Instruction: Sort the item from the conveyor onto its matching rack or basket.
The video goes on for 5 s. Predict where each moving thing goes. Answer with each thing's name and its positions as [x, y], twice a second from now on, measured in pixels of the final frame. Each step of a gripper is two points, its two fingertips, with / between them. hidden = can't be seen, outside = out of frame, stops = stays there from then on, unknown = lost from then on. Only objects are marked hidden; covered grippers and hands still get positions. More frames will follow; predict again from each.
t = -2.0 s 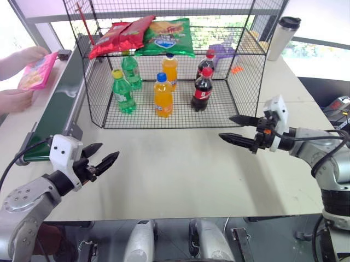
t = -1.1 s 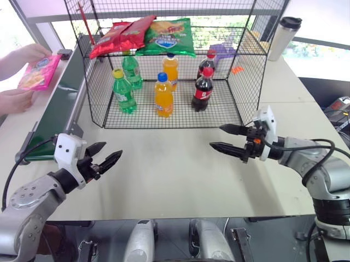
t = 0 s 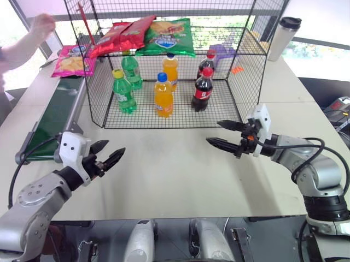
pink chip bag: [74, 61] [65, 76] [52, 97] [42, 120] [33, 146] [33, 148] [19, 144] [33, 116] [84, 81] [117, 61] [129, 61]
left gripper: [109, 140]/[125, 147] [91, 132]/[110, 141] [23, 147]/[41, 160] [1, 179]/[21, 169] [1, 174]/[20, 164] [23, 166]/[31, 163] outside outside [85, 56]/[83, 63] [106, 47]/[107, 53] [118, 47]/[119, 53]
right gripper: [217, 123]/[206, 139] [212, 113]/[201, 128] [189, 99]/[182, 117] [164, 104]/[159, 128] [171, 108]/[165, 129] [175, 107]/[167, 128] [178, 108]/[170, 127] [201, 85]/[191, 99] [192, 112]/[183, 132] [180, 102]/[167, 123] [170, 80]/[152, 99]

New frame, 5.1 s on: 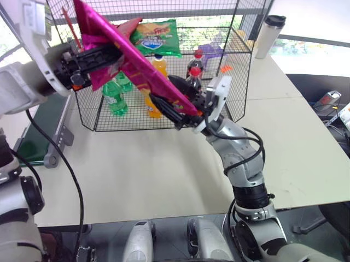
pink chip bag: [131, 61] [142, 70] [211, 50] [226, 25] [227, 29] [213, 29] [206, 32] [199, 34] [199, 33] [200, 29] [215, 31]
left gripper: [120, 47]/[122, 53] [121, 58]/[124, 62] [112, 72]/[114, 75] [134, 90]/[138, 91] [140, 100]/[147, 101] [144, 103]/[151, 105] [144, 105]/[151, 107] [144, 107]/[151, 108] [144, 109]/[152, 110] [144, 110]/[153, 112] [145, 111]/[153, 113]
right gripper: [168, 76]/[149, 94] [167, 87]/[162, 92] [231, 60]/[226, 64] [249, 34]/[246, 37] [233, 32]/[229, 36] [219, 31]/[213, 35] [218, 28]/[206, 38] [217, 25]/[198, 41] [229, 23]/[197, 45] [236, 24]/[198, 48] [234, 36]/[190, 51]

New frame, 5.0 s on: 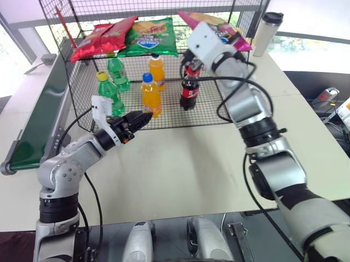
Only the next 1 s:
right gripper: [234, 36]/[190, 51] [218, 24]/[183, 43] [198, 23]/[176, 44]

